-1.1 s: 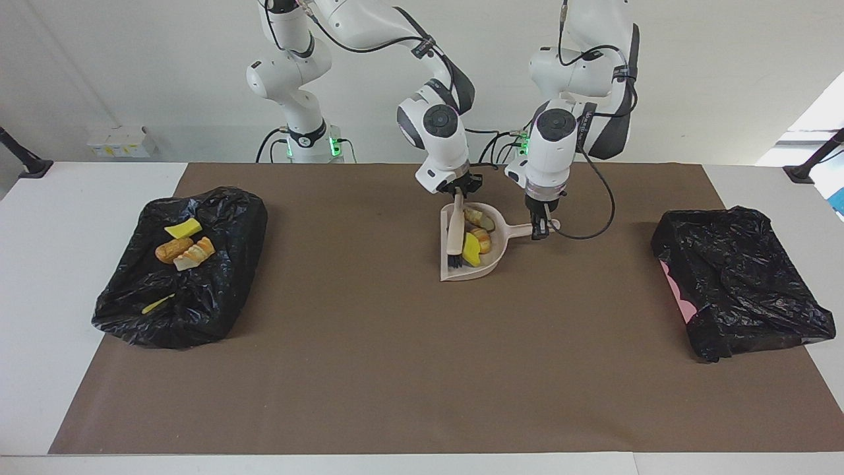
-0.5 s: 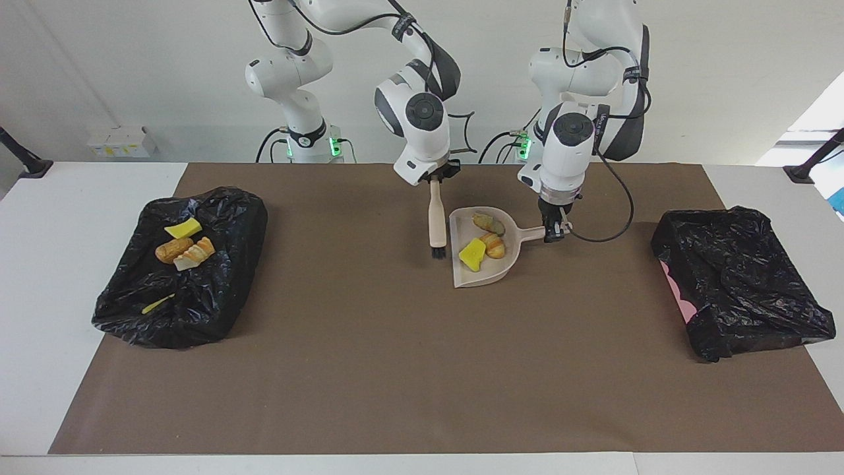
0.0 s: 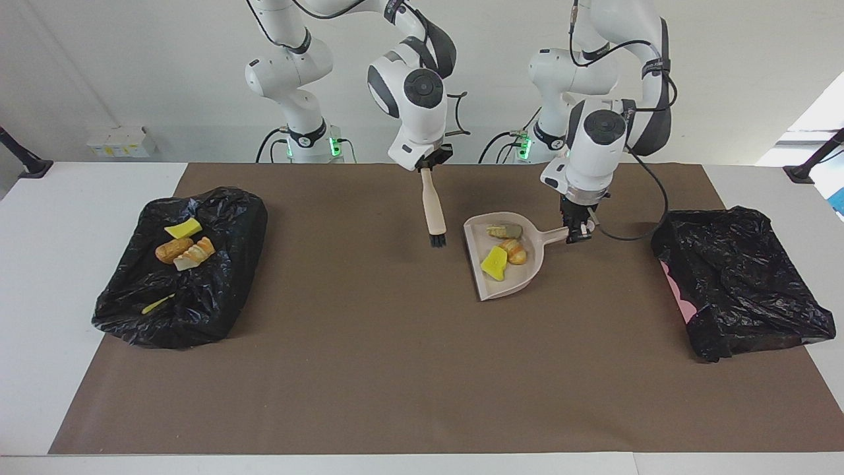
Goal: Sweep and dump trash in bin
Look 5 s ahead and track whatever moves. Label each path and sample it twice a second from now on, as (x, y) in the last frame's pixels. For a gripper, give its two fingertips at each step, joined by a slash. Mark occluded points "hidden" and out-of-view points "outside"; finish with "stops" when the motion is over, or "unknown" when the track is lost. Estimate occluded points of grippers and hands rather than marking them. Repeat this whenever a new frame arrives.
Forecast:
beige hand brush: (433, 207) (455, 201) stops
beige dustpan: (506, 253) (583, 255) (688, 250) (770, 242) (790, 237) (795, 227) (799, 213) (758, 231) (701, 259) (641, 283) (570, 303)
yellow wedge scrap: (494, 263) (576, 264) (687, 259) (759, 254) (744, 263) stops
orange bread roll: (513, 251) (591, 251) (691, 244) (764, 236) (765, 235) (737, 235) (730, 237) stops
pale crumpled food scrap: (505, 231) (570, 231) (660, 229) (727, 225) (727, 229) (700, 229) stops
robot's left gripper: (568, 233)/(572, 243) (643, 223)/(651, 232) (731, 200)/(745, 207) (824, 183)/(842, 189) outside outside outside (820, 157)/(834, 165) (734, 191)/(749, 197) (640, 216)/(655, 219) (561, 225)/(575, 226)
robot's right gripper: (420, 170)/(430, 168) (441, 165)/(450, 164) (450, 176)/(458, 176) (446, 173)/(476, 171) (415, 185)/(451, 183) (345, 194)/(386, 190) (245, 194)/(291, 195) (171, 165)/(221, 169) (164, 148)/(214, 153) (165, 148)/(215, 152) (183, 136)/(232, 140)

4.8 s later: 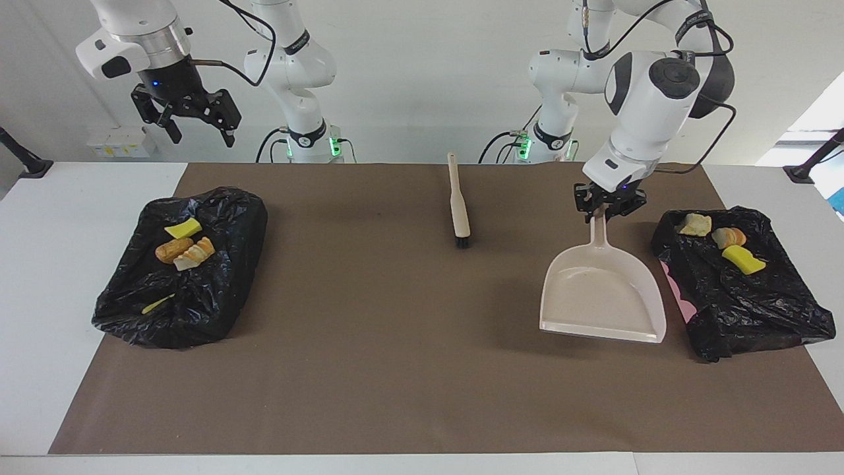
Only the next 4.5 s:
beige dustpan: (601, 290) (526, 320) (500, 327) (478, 332) stops
robot's left gripper: (591, 221)/(605, 222) (511, 246)/(525, 247) (476, 274)/(489, 274) (470, 270)/(482, 271) (461, 266)/(488, 267) (506, 241)/(546, 242) (612, 201)/(656, 205) (656, 151)/(704, 154) (657, 152)/(705, 155) (656, 162)/(704, 165)

